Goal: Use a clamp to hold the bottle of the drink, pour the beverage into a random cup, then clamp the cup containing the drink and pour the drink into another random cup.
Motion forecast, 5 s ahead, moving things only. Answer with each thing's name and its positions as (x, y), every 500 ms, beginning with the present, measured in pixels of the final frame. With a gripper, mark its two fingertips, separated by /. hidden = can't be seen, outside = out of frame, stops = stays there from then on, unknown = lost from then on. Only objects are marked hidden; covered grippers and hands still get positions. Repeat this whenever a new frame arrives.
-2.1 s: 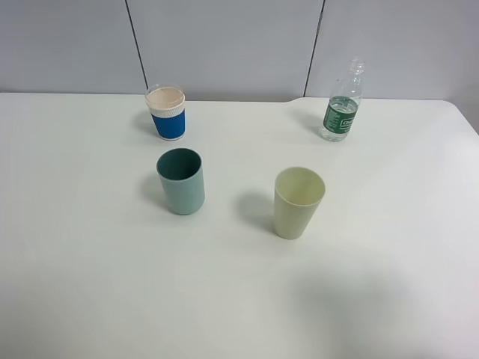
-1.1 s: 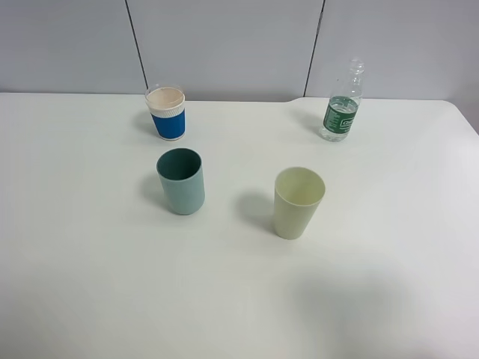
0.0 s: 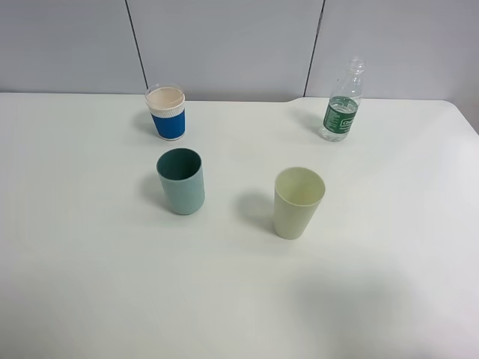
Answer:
right gripper: outside outside outside outside outside outside outside (372, 137)/(384, 123) (366, 138)/(379, 126) (359, 140)/(373, 131) (351, 139)/(367, 132)

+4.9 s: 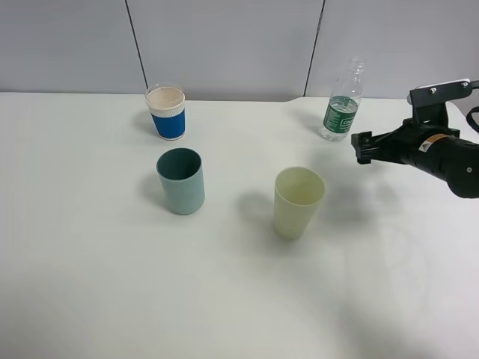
clear bottle with green label: (343, 104) (344, 103) (344, 102) (346, 101) (349, 100) (343, 95) (322, 83) (284, 68) (239, 54) (219, 63) (210, 82)
right gripper: (353, 141)/(368, 135) (344, 132)/(364, 125) (335, 122)/(359, 115) (328, 113)/(356, 106) (333, 108)/(359, 101) (328, 104)/(353, 97) (307, 94)/(333, 85) (269, 80)/(294, 66) (226, 65)/(251, 47) (213, 76)/(230, 51) (214, 100)/(221, 68)

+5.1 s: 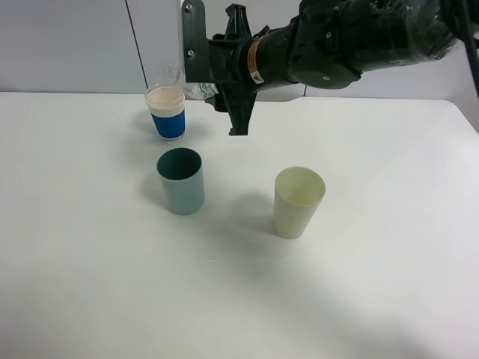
clear bottle with green label: (209, 85) (211, 96) (214, 97) (216, 96) (219, 93) (218, 93) (218, 93) (218, 92) (215, 91) (210, 87) (203, 79)
right gripper: (214, 103)/(219, 70) (219, 116)/(215, 80) (228, 114)/(214, 79) (235, 108)/(213, 78) (239, 99)/(213, 75) (239, 98)/(212, 75) (239, 97)/(210, 75) (239, 95)/(209, 76) (237, 94)/(206, 77) (231, 88)/(199, 74) (222, 76)/(188, 66)

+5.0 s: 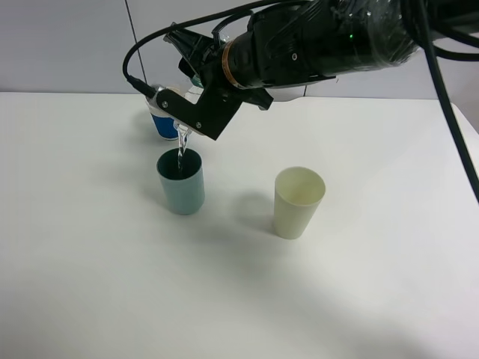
clear bottle with green label: (202, 78) (204, 72) (201, 68) (189, 68) (189, 71) (216, 53) (244, 48) (265, 58) (287, 67) (285, 88) (281, 105)
right gripper: (222, 76)/(187, 65) (224, 65)/(187, 62) (221, 60)/(184, 60) (209, 59)/(172, 62) (202, 81)/(188, 60) (207, 65)/(226, 47) (225, 55)/(254, 48) (248, 66)/(276, 60) (270, 77)/(298, 71) (270, 97)/(296, 91) (267, 113)/(293, 107)

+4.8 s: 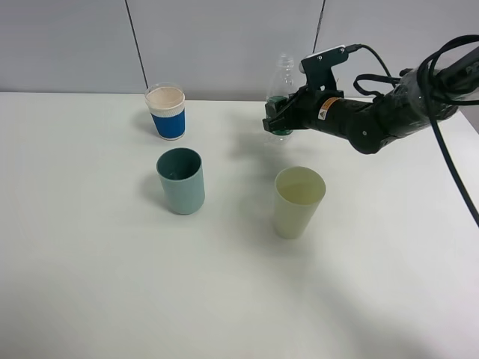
clear bottle with green label: (281, 102) (281, 109) (284, 113) stops
right gripper: (267, 109)/(293, 103) (265, 116)/(294, 110) (261, 114)/(298, 105) (259, 84)/(292, 78) (275, 60)/(301, 49) outside outside outside outside outside outside

